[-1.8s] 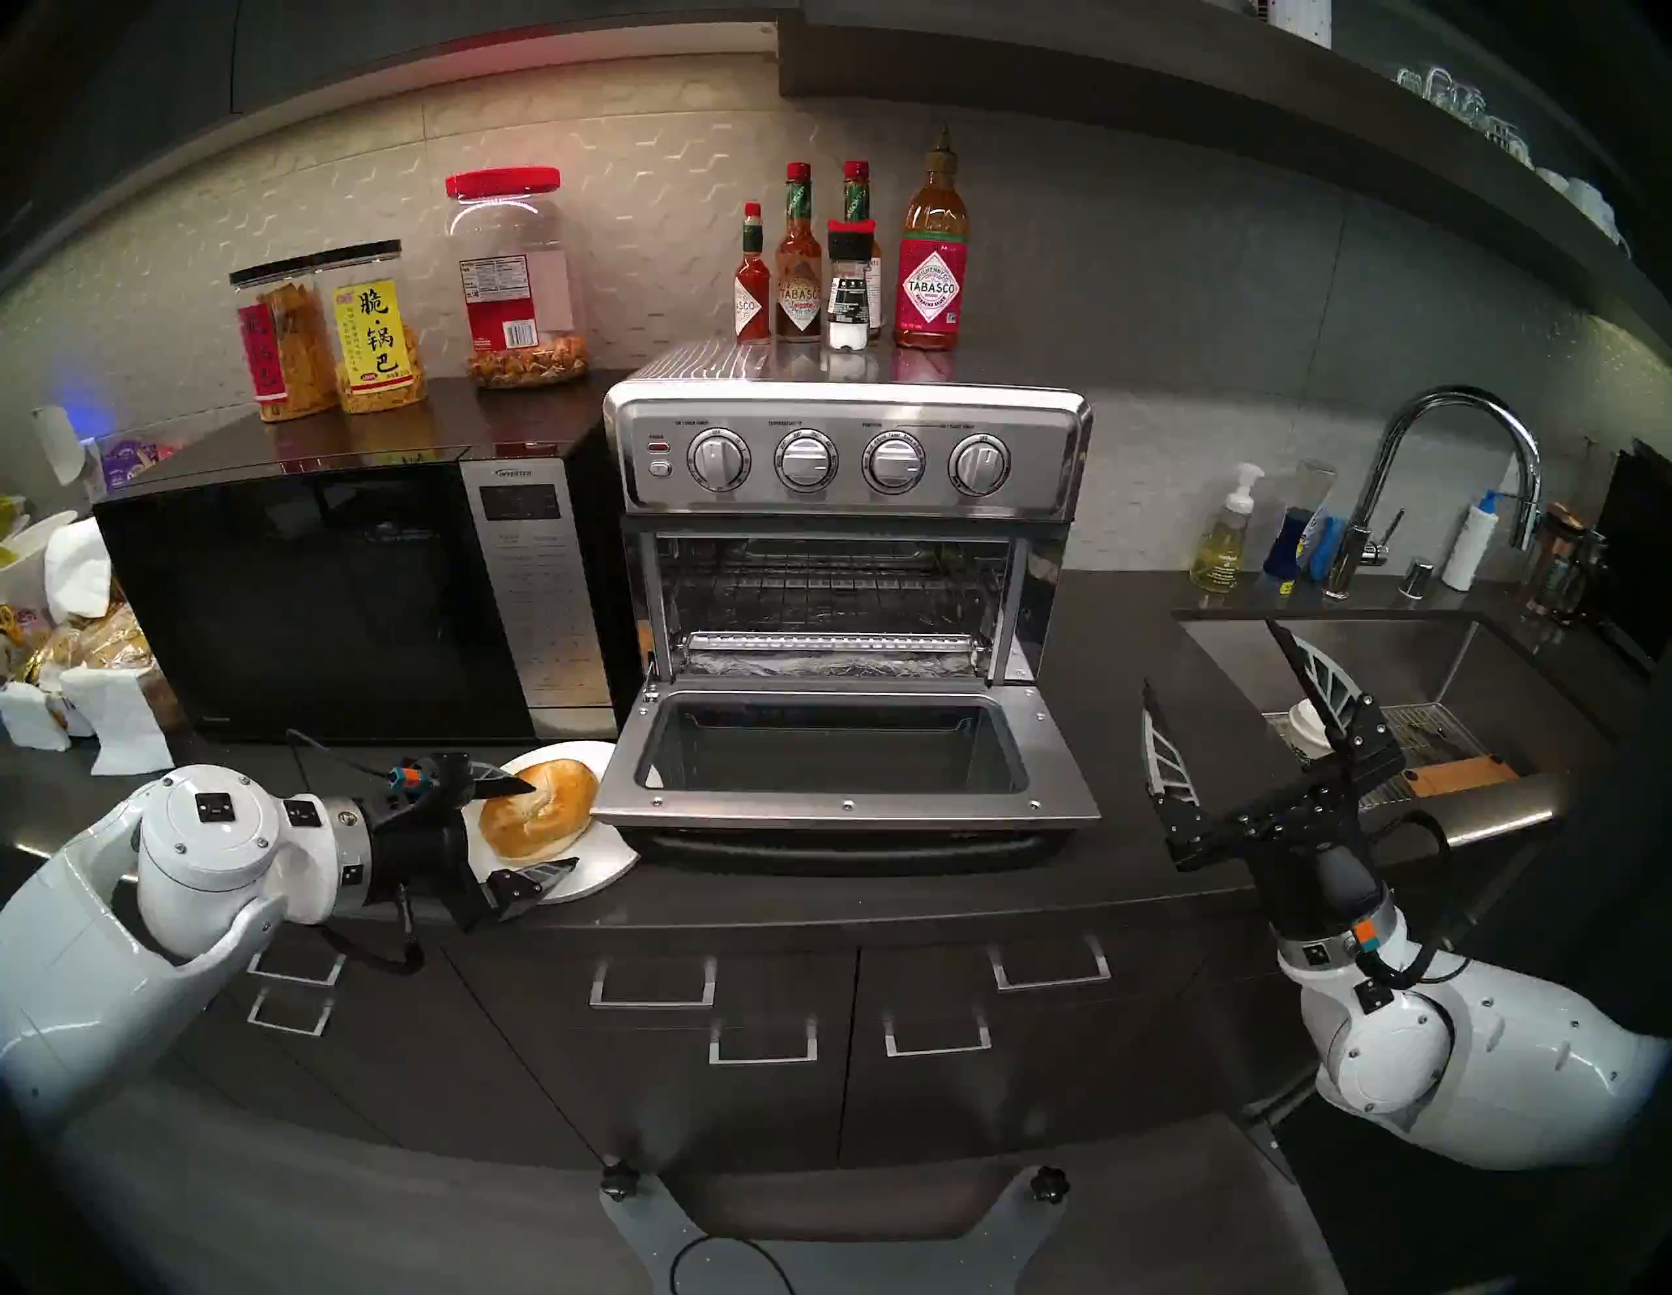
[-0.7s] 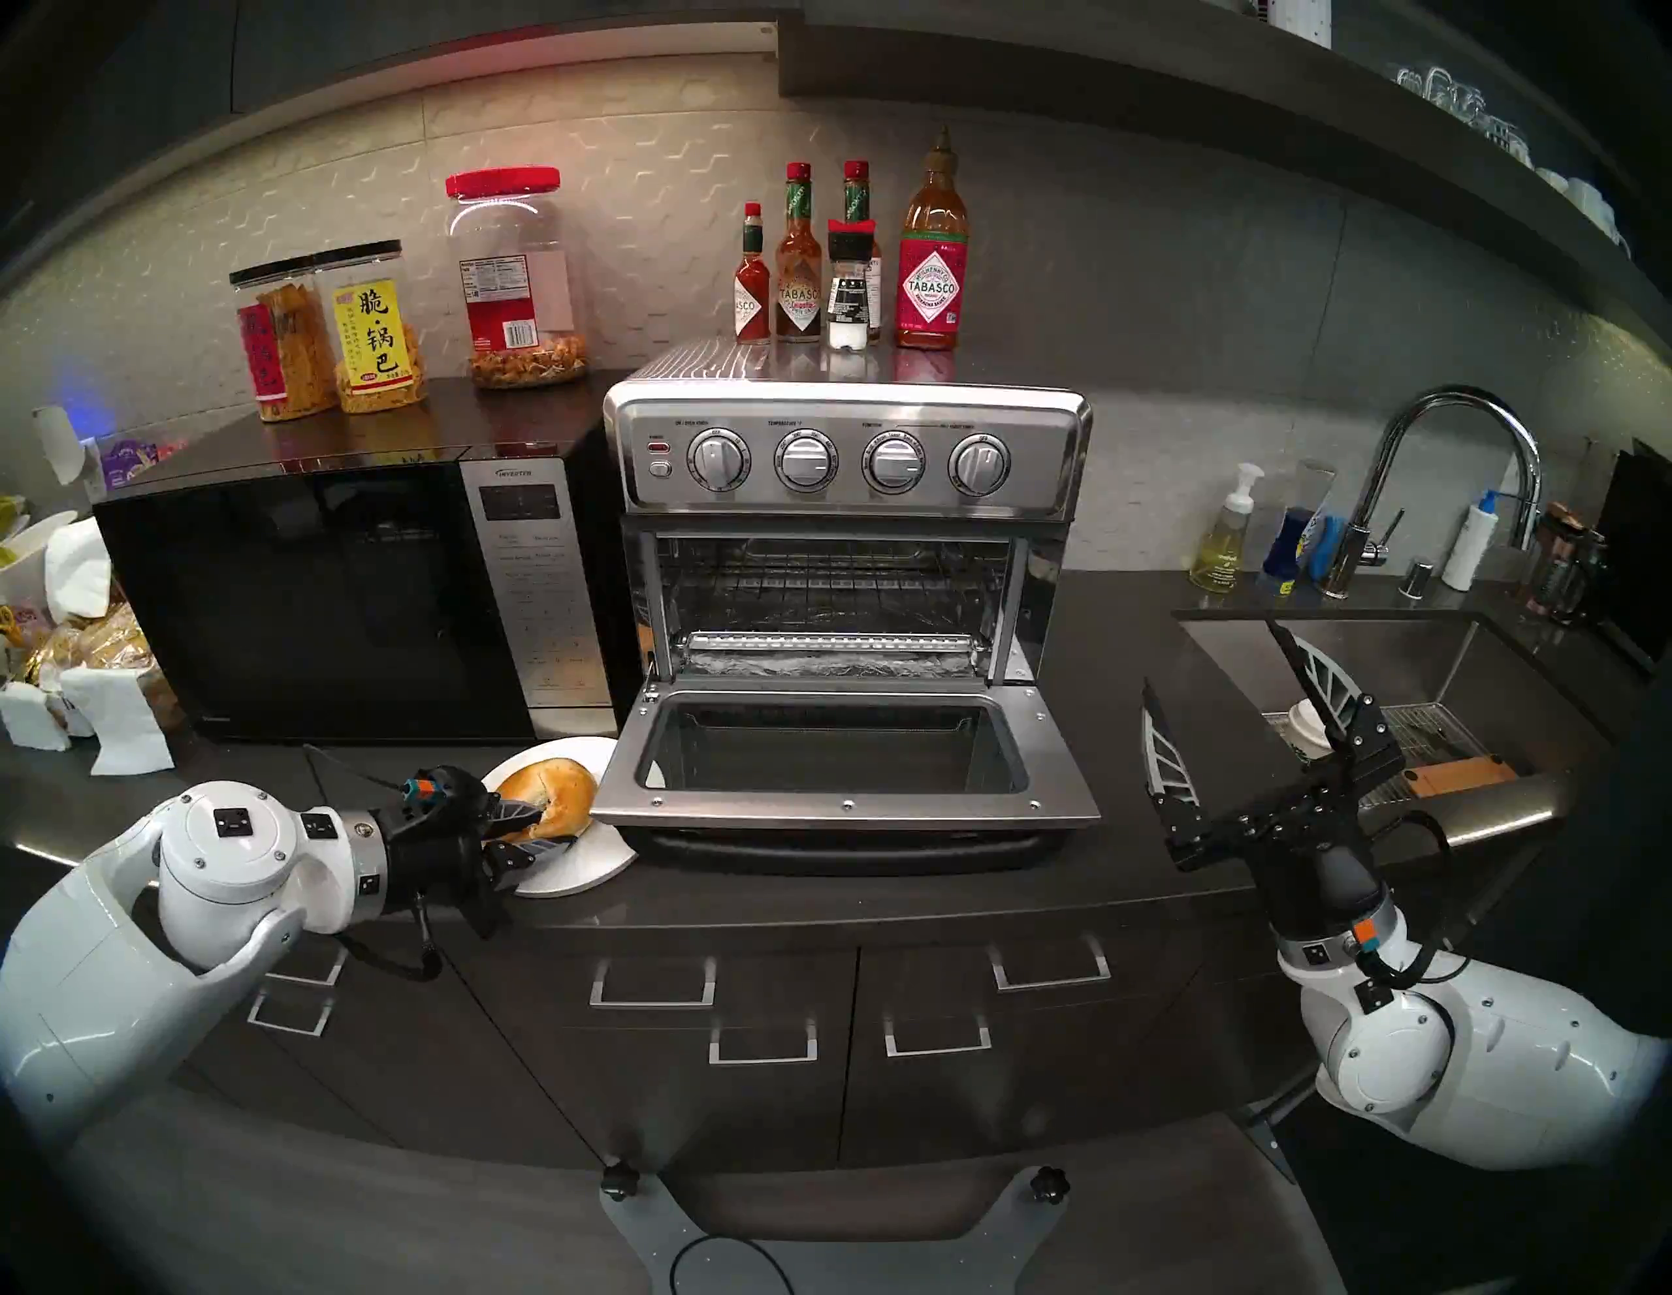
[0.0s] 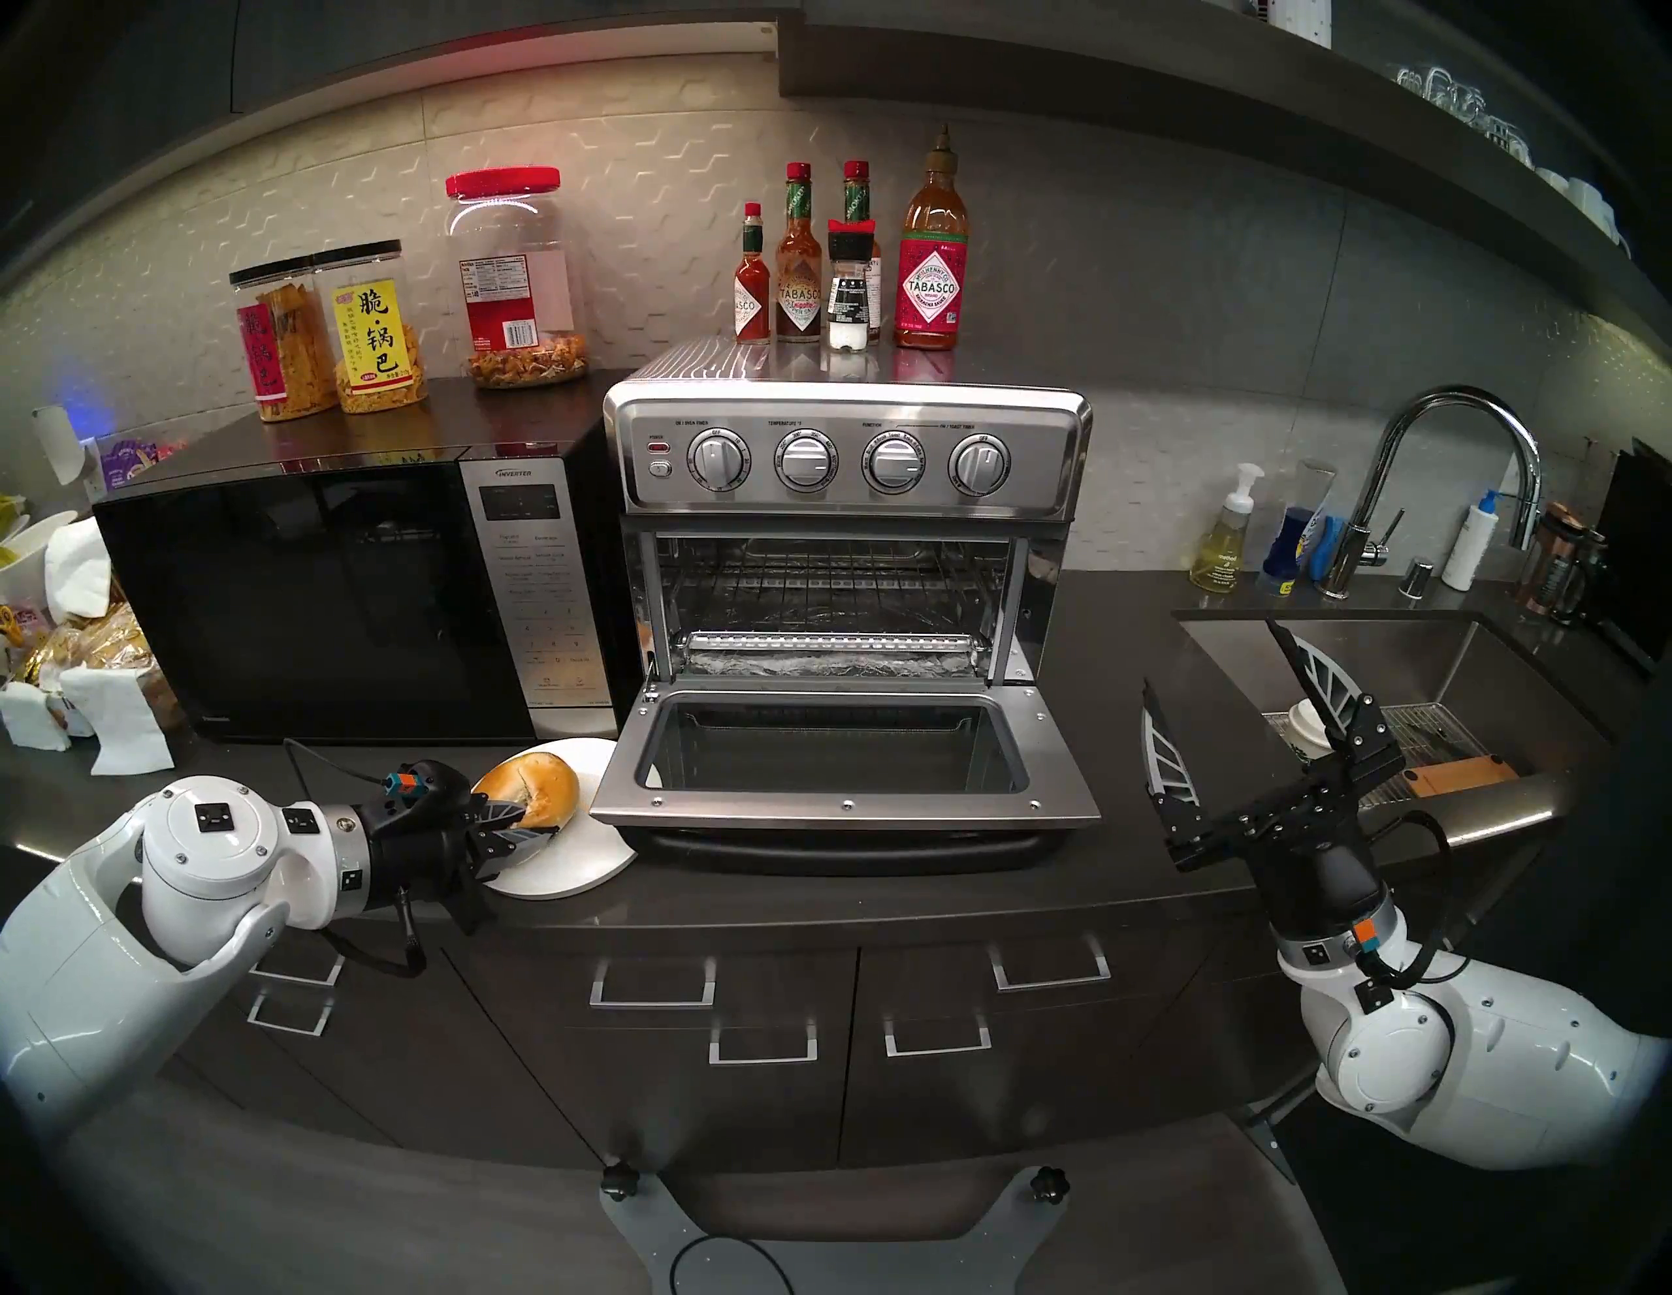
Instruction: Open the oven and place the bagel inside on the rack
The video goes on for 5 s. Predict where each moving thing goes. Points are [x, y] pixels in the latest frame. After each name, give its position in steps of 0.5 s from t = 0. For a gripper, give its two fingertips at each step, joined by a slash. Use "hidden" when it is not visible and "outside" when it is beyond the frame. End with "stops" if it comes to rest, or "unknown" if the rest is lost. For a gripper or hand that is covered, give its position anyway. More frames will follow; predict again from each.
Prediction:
golden bagel: [525, 796] [508, 765] [496, 747] [519, 726] [557, 708] [604, 697] [639, 683] [673, 670] [710, 666] [750, 654] [788, 632]
robot's left gripper: [552, 819]/[559, 830] [532, 785]/[540, 797] [519, 767]/[526, 778] [537, 748]/[544, 760] [585, 738]/[592, 749] [630, 724]/[637, 736] [663, 709]/[670, 721] [698, 694]/[705, 706] [730, 690]/[738, 701] [772, 678]/[780, 688] [815, 658]/[822, 668]

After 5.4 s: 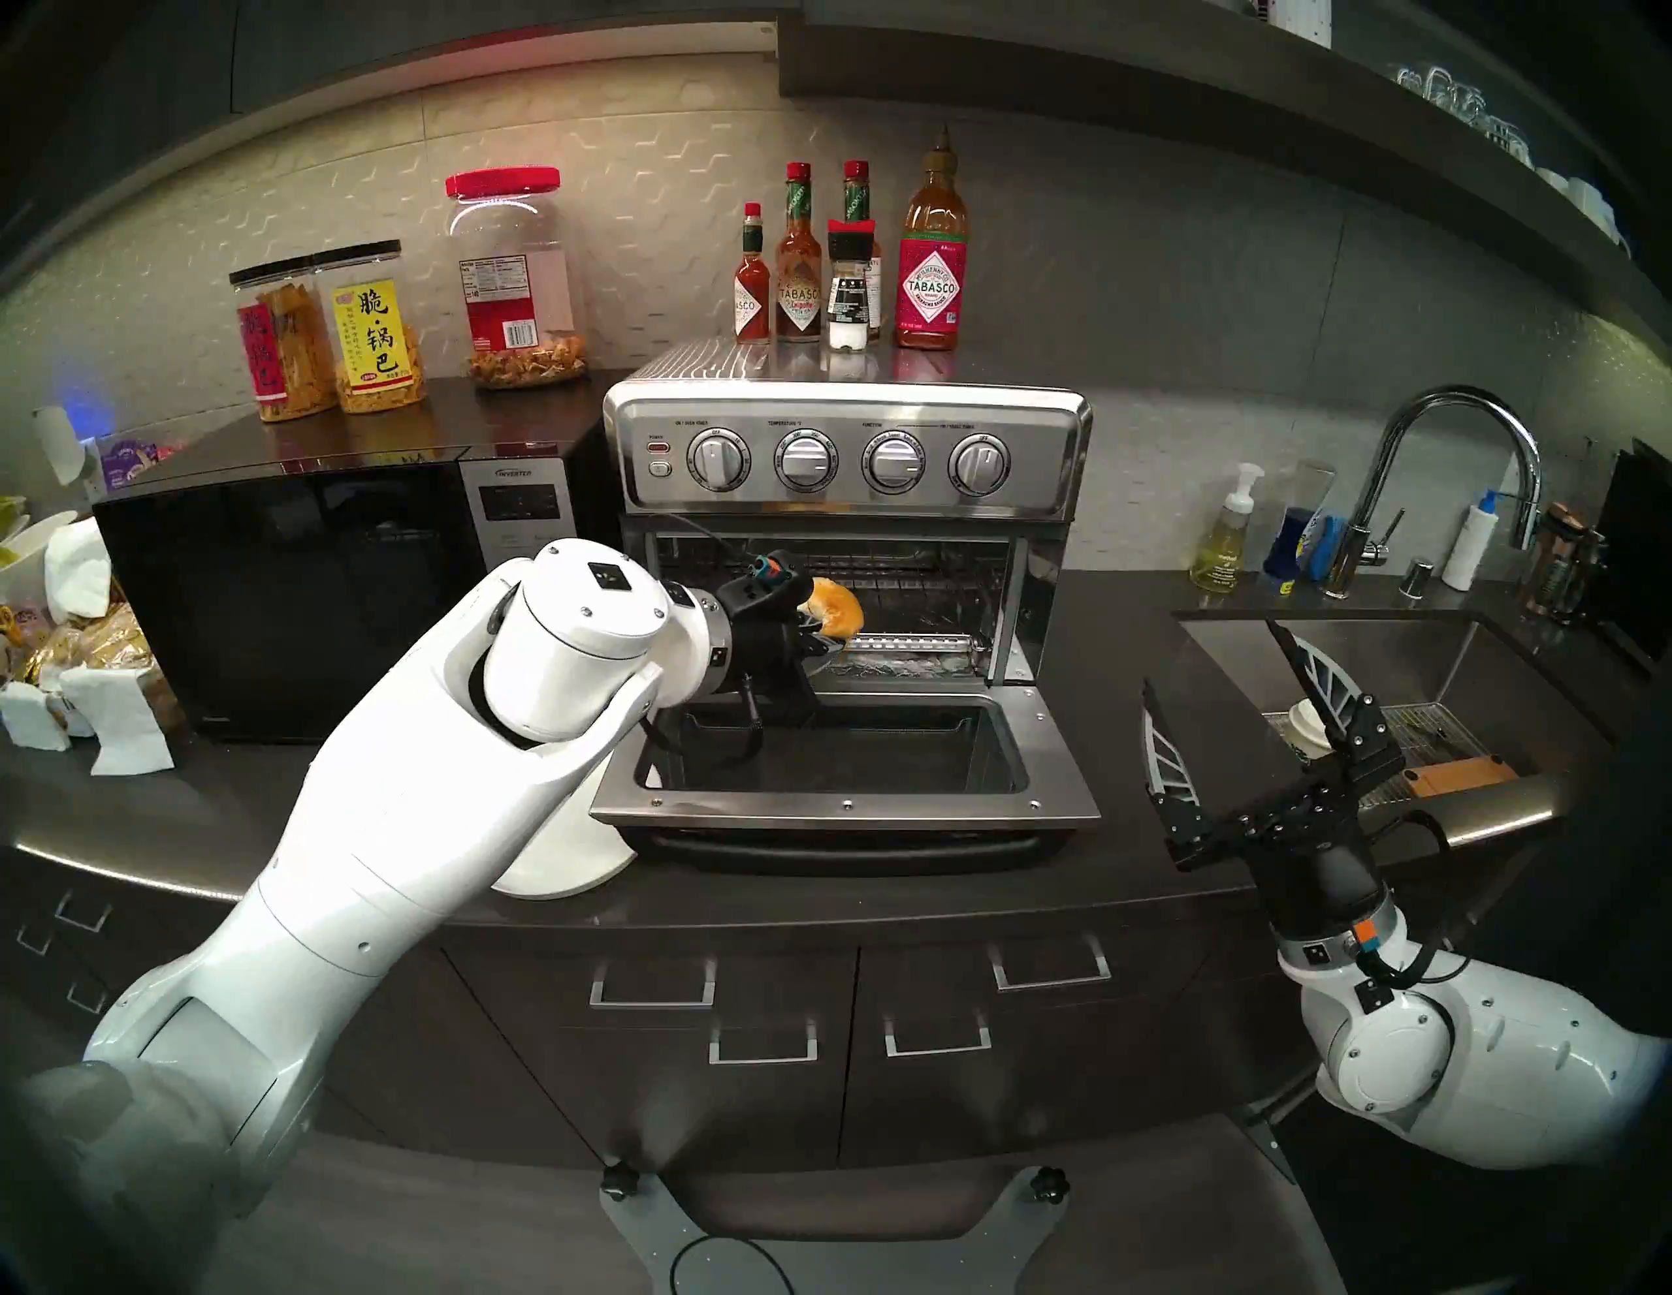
golden bagel: [815, 611] [843, 613] [849, 606] [823, 587] [807, 592] [815, 609] [814, 611] [809, 608] stops
robot's left gripper: [838, 631]/[845, 639] [871, 640]/[876, 649] [880, 626]/[884, 635] [843, 601]/[848, 610] [844, 606]/[850, 617] [830, 583]/[866, 650] [829, 609]/[846, 639] [814, 580]/[853, 648] [813, 578]/[851, 647] [815, 575]/[851, 644] [826, 550]/[863, 623]

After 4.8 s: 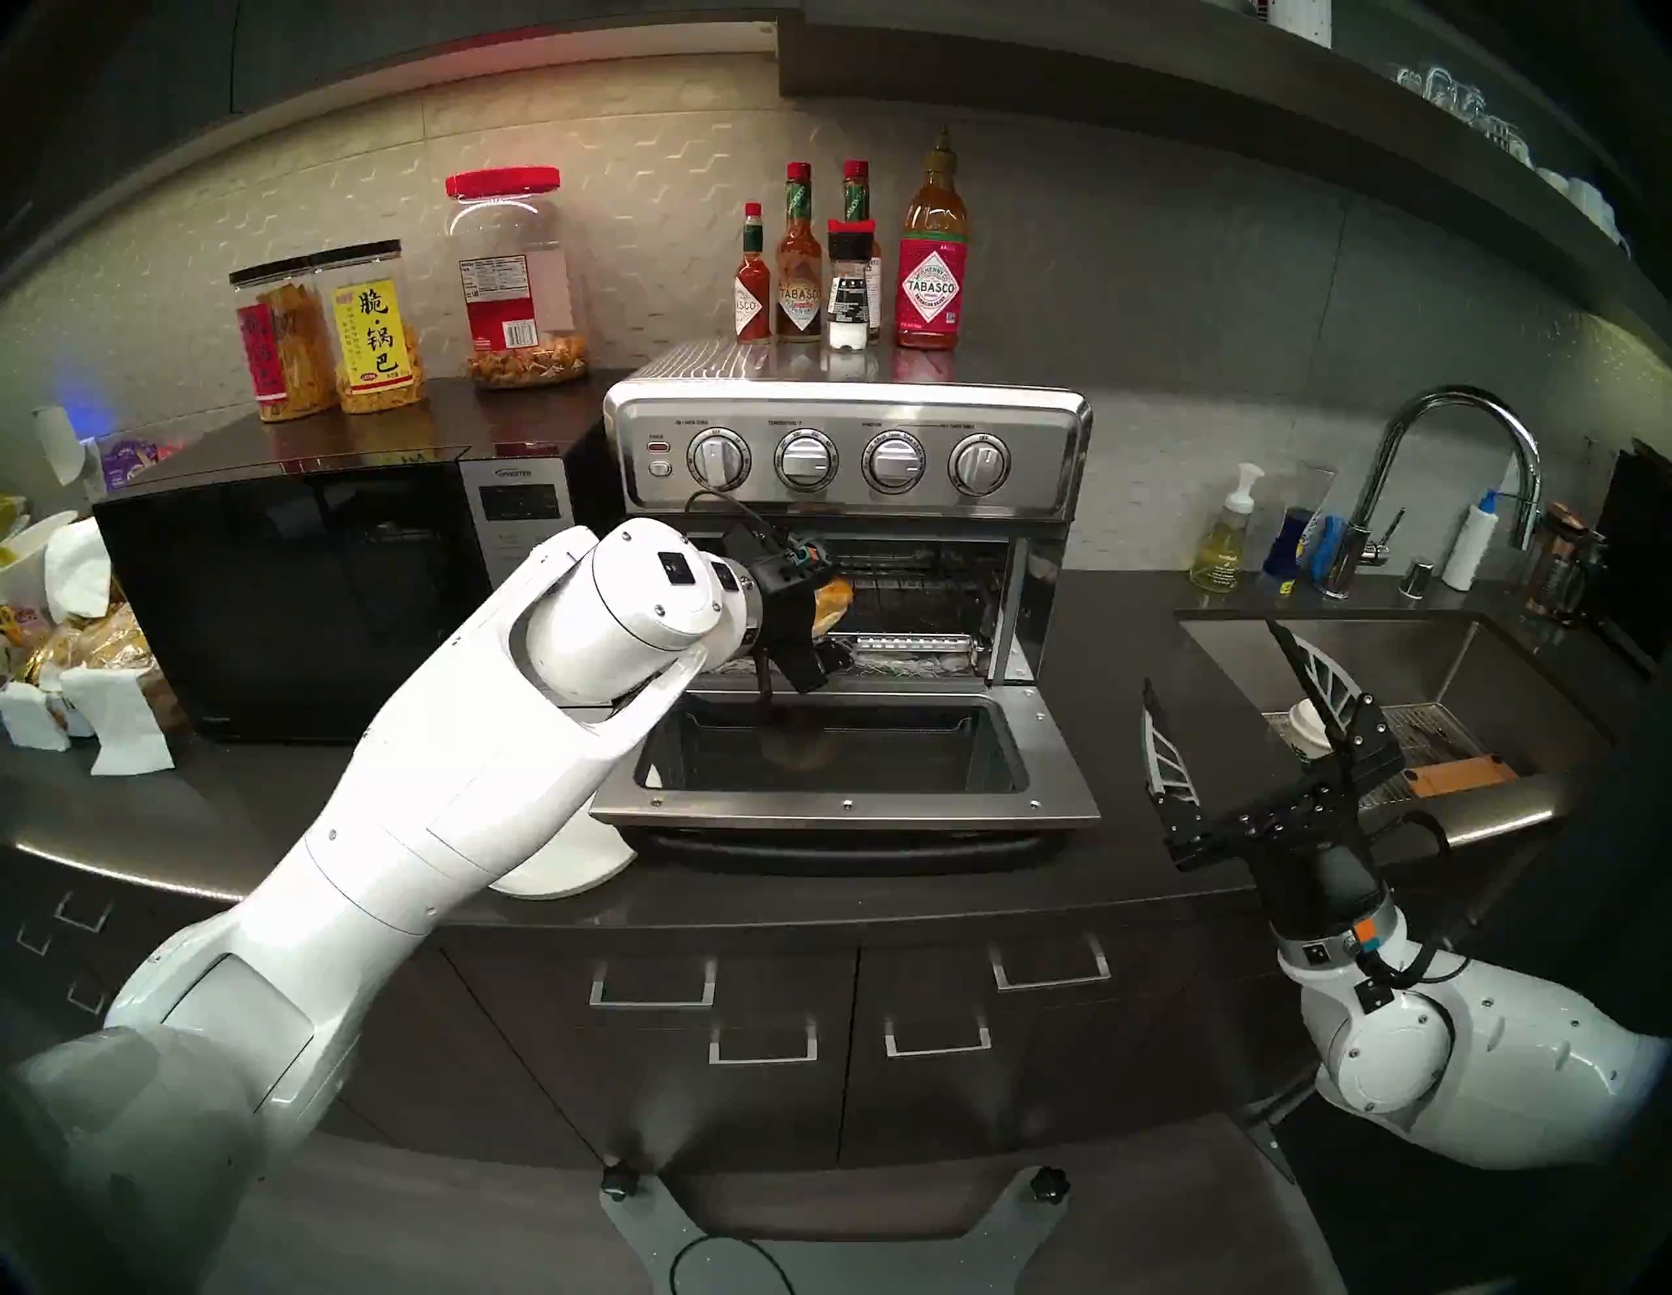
robot's left gripper: [820, 561]/[857, 632] [823, 544]/[865, 620] [795, 603]/[846, 682] [768, 614]/[835, 694] [711, 640]/[788, 707] [675, 669]/[760, 726] [626, 667]/[713, 709] [591, 697]/[595, 699] [467, 714]/[580, 738] [413, 749]/[532, 772] [368, 785]/[492, 819]

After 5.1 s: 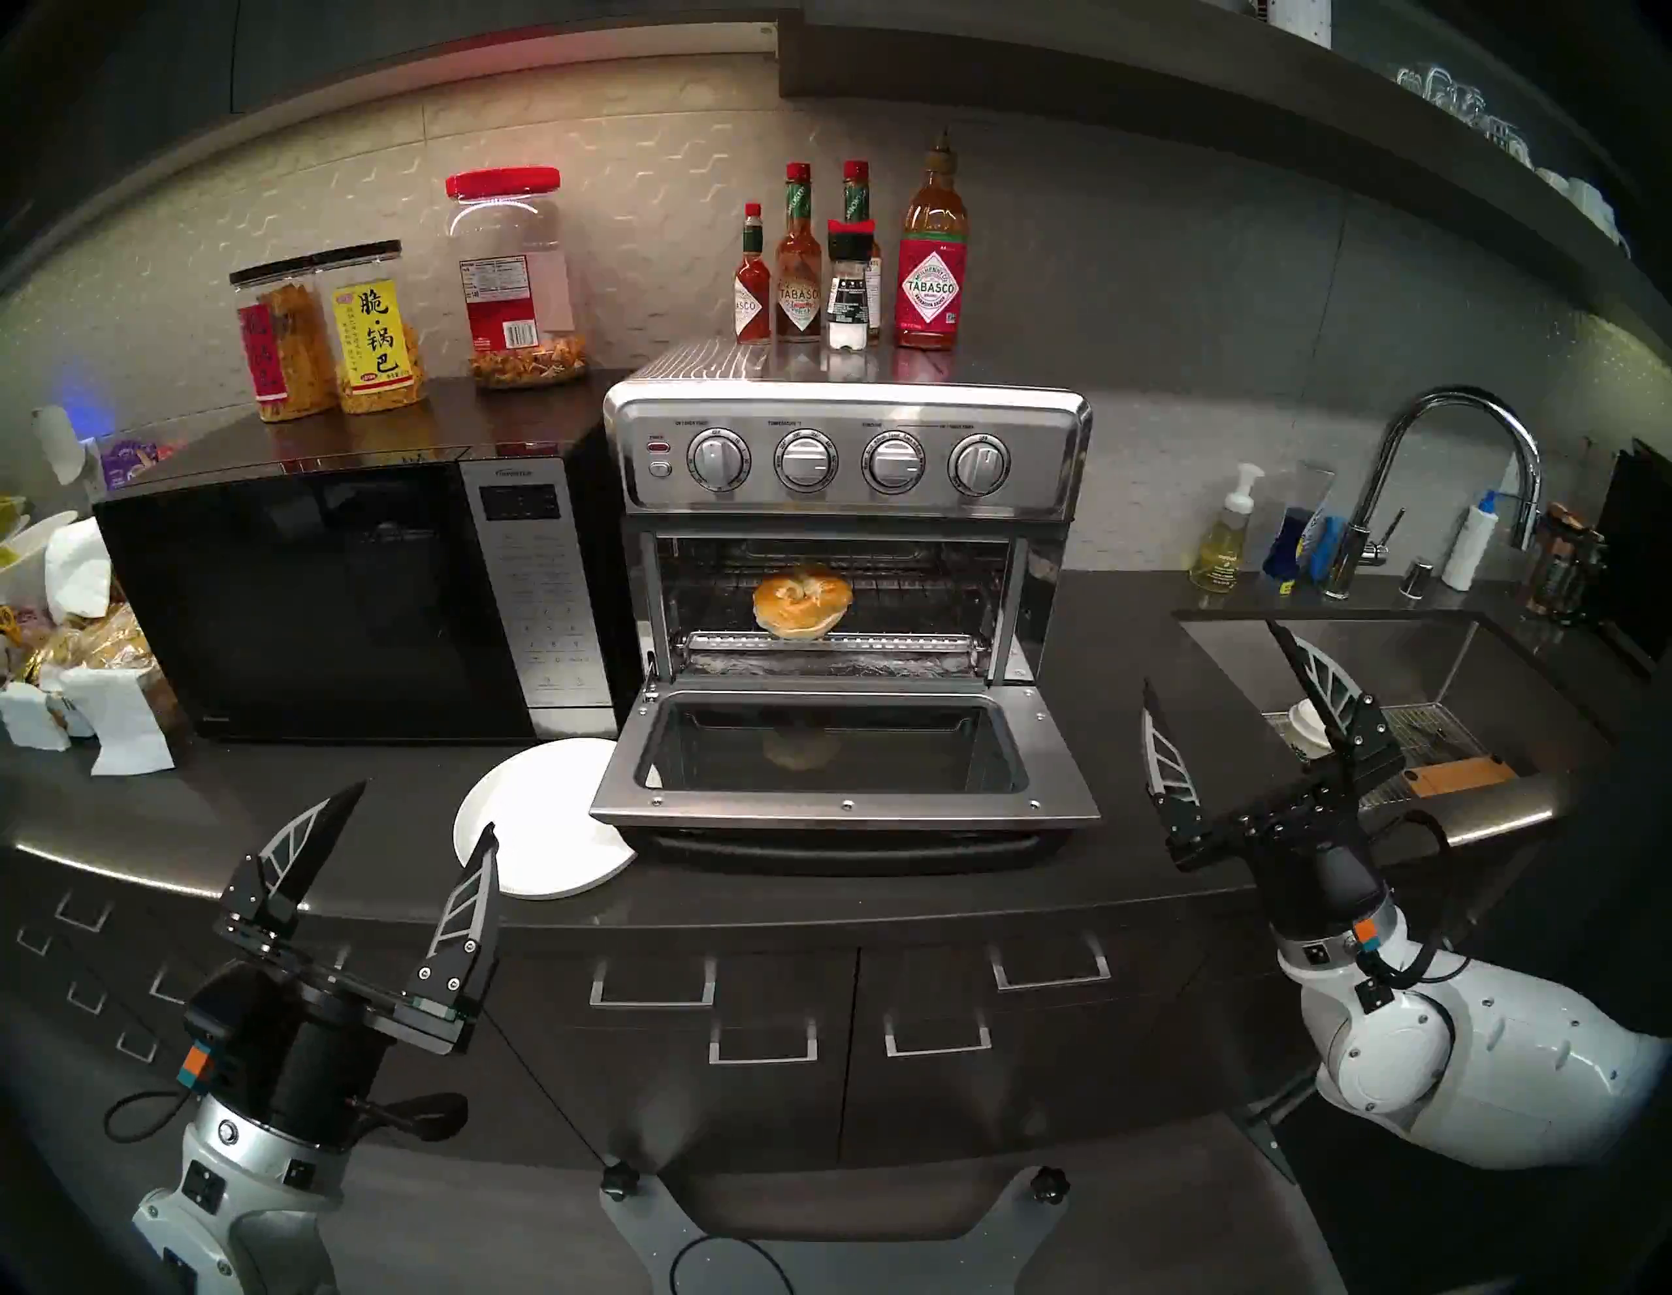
robot's left gripper: [362, 789]/[486, 828] [330, 798]/[458, 840] [308, 795]/[432, 829] stops
robot's right gripper: [1269, 630]/[1150, 688] [1269, 629]/[1150, 688] [1269, 629]/[1150, 688] [1255, 625]/[1137, 684] [1154, 634]/[1035, 709] [1036, 640]/[933, 728] [906, 635]/[818, 735] [797, 692]/[795, 695] [770, 685]/[768, 688] [810, 686]/[806, 689] [803, 682]/[800, 685]

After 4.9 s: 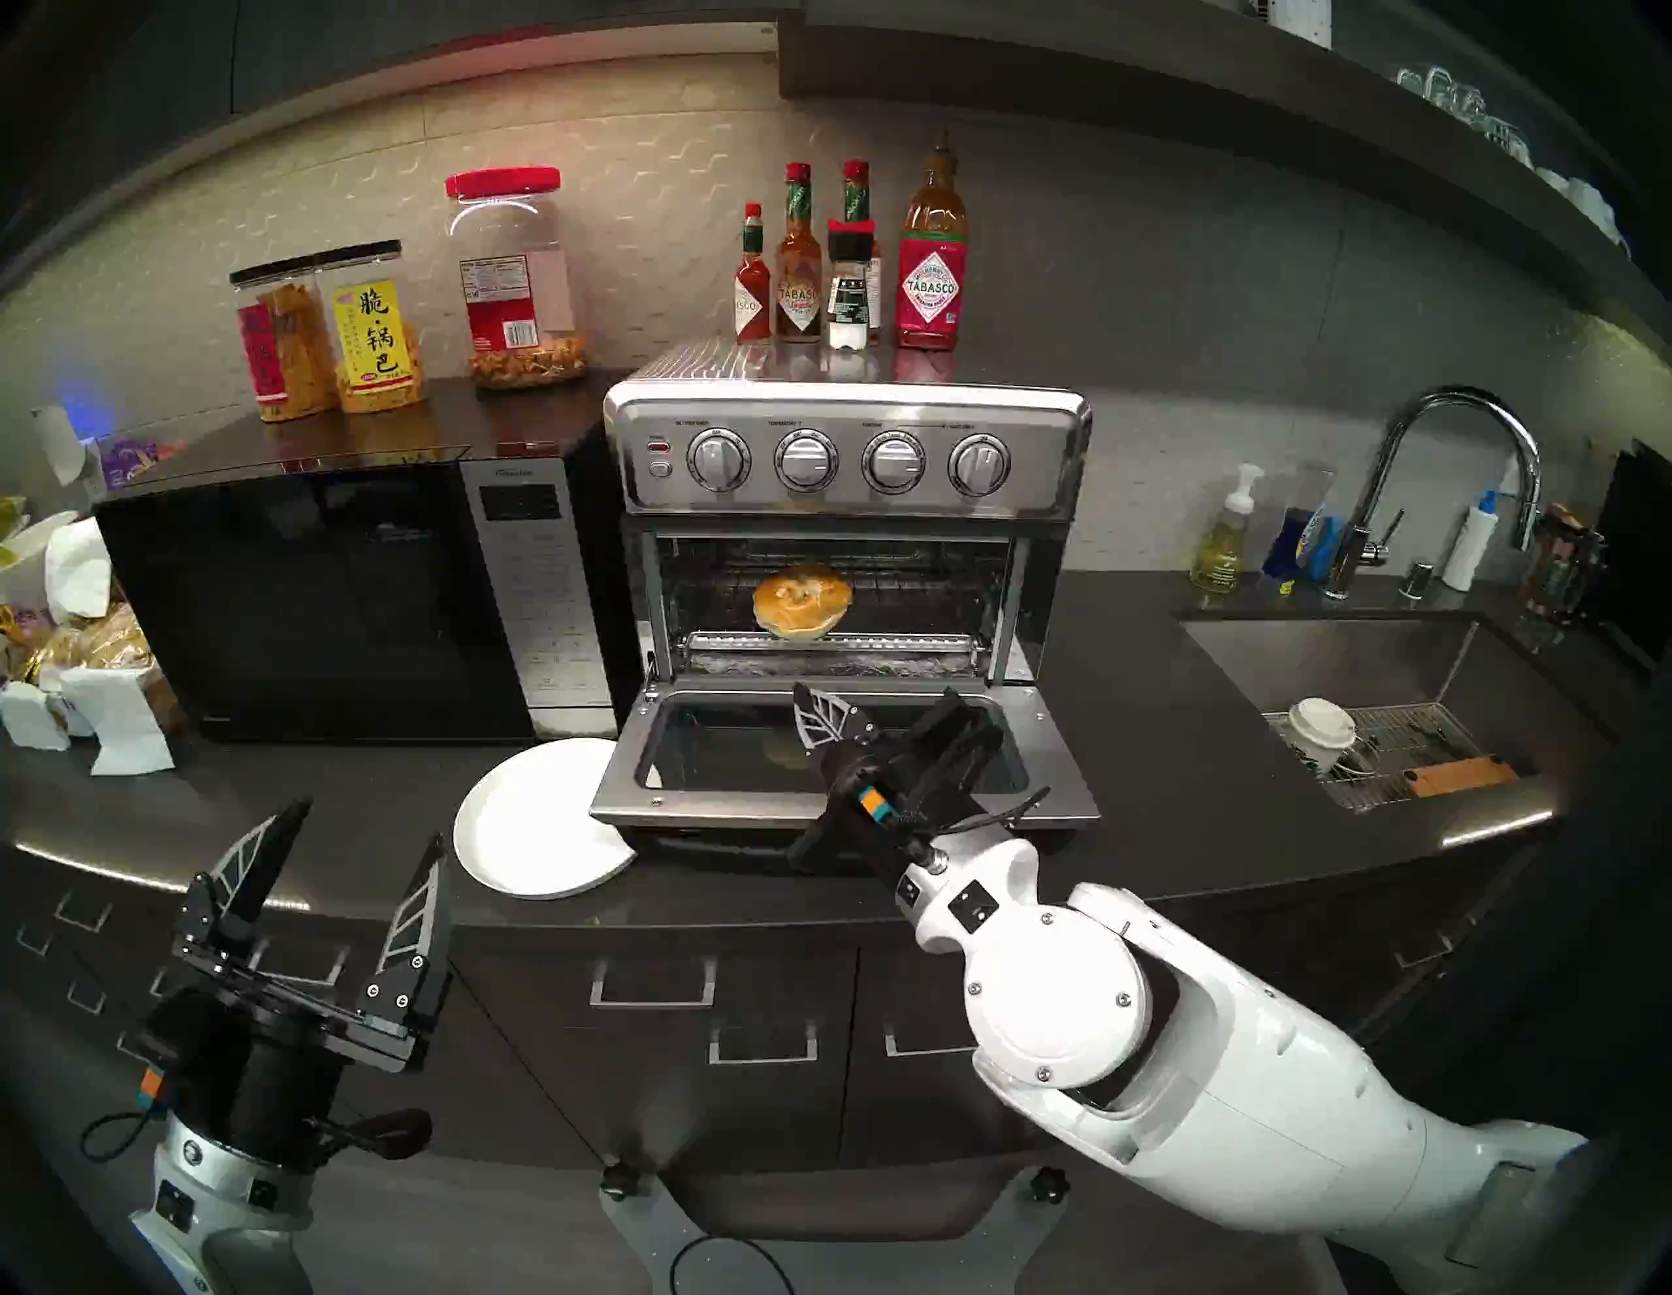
robot's right gripper: [805, 692]/[803, 695] [802, 643]/[799, 646] [798, 654]/[796, 656] [795, 660]/[792, 662] [815, 611]/[812, 613] [808, 624]/[805, 626] [808, 643]/[805, 645] [810, 617]/[807, 619] [808, 616]/[805, 617] [798, 640]/[795, 642] [807, 631]/[804, 632]

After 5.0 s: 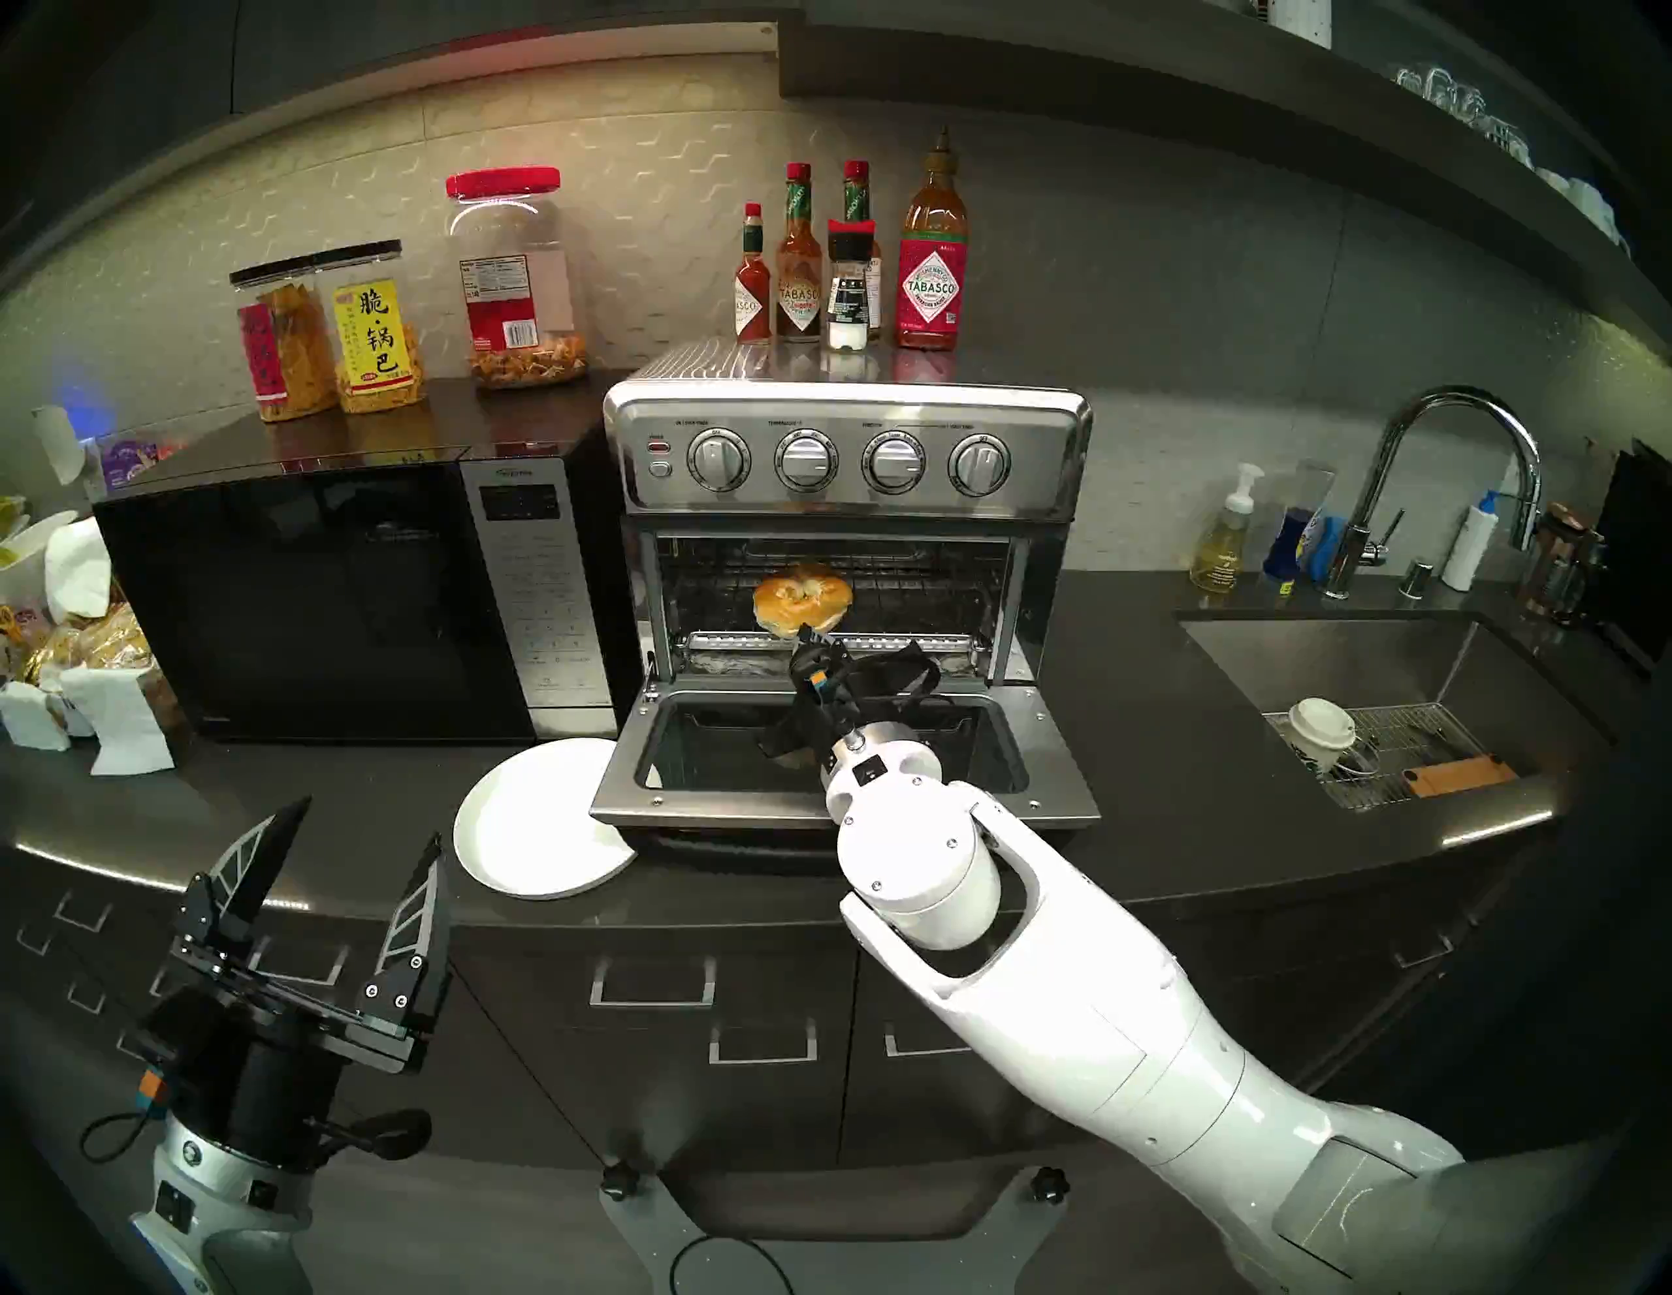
robot's right gripper: [807, 631]/[804, 632] [802, 631]/[800, 633] [798, 619]/[795, 621] [792, 610]/[790, 611] [781, 593]/[778, 595] [794, 591]/[791, 593] [805, 603]/[802, 605] [819, 650]/[816, 653] [830, 716]/[827, 719] [828, 801]/[825, 804] [830, 827]/[827, 830]

